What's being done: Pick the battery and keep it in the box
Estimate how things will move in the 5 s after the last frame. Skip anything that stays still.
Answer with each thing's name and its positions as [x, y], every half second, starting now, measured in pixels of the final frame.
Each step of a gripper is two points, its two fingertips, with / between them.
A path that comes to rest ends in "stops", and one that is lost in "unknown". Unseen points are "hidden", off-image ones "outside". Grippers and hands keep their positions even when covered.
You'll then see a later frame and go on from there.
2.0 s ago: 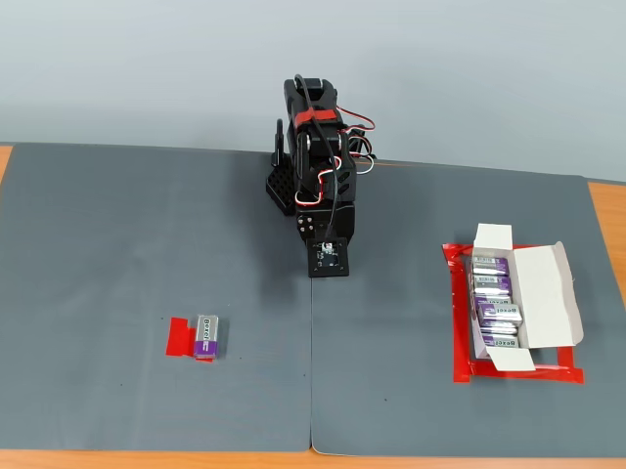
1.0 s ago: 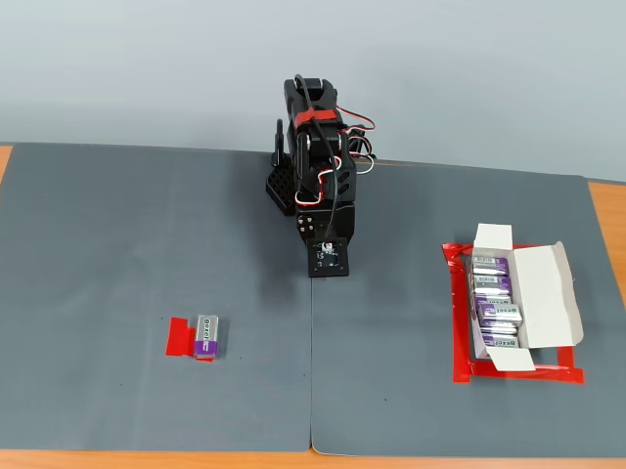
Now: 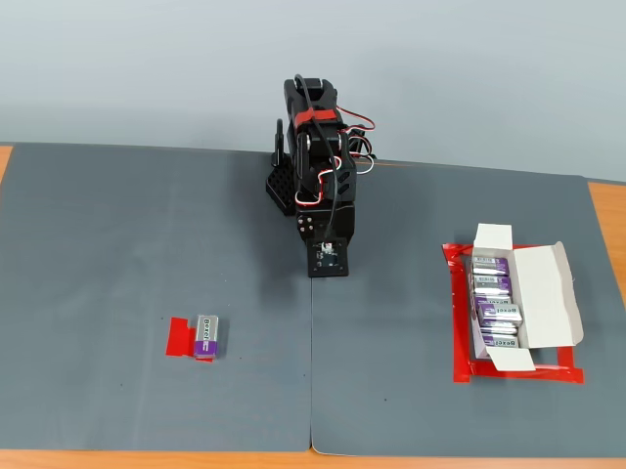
gripper: [317, 279]/[317, 279] [320, 282]/[320, 282] [301, 294]/[301, 294] [234, 305]/[234, 304] [203, 323]/[203, 323] [203, 331]/[204, 330] [206, 333]/[215, 310] [213, 336]/[221, 311] [214, 343]/[221, 318] [208, 347]/[216, 322] [210, 347]/[218, 321]

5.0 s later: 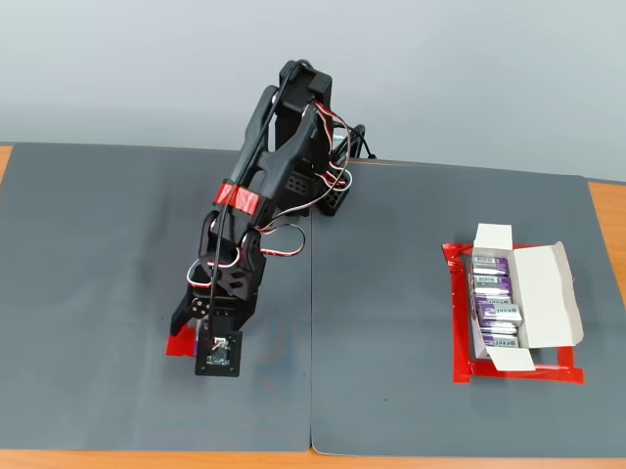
purple and silver battery: [206, 336] hidden hidden hidden [218, 326] [227, 326] [330, 334] [442, 312] [478, 277] [496, 260] [493, 269]
gripper: [210, 347]/[218, 321] [210, 347]/[218, 321] [209, 346]/[213, 335] [209, 346]/[213, 336] [221, 341]/[225, 331] [224, 330]/[229, 325] [329, 344]/[328, 339] [440, 323]/[432, 318] [510, 268]/[498, 266] [503, 266]/[490, 264] [505, 277]/[492, 274]

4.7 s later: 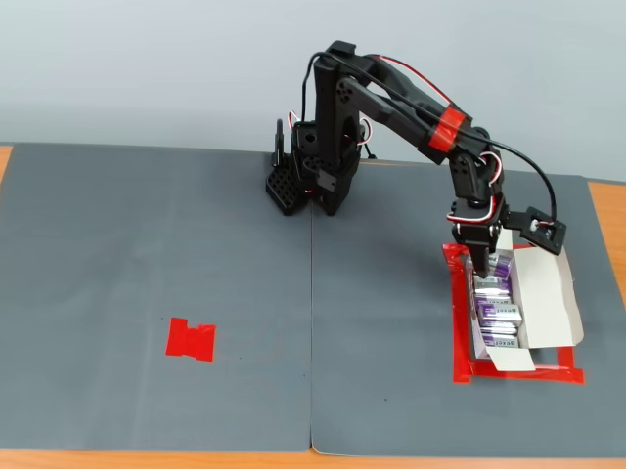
purple and silver battery: [492, 265] [494, 273] [502, 278] [498, 285] [496, 288] stops
gripper: [499, 270]/[487, 267] [502, 279]/[489, 276] [509, 284]/[497, 282] [511, 285]/[499, 282] [512, 285]/[493, 281] [512, 290]/[512, 290] [417, 292]/[417, 292] [313, 260]/[313, 260] [309, 276]/[309, 276] [312, 297]/[312, 297] [310, 282]/[310, 282]

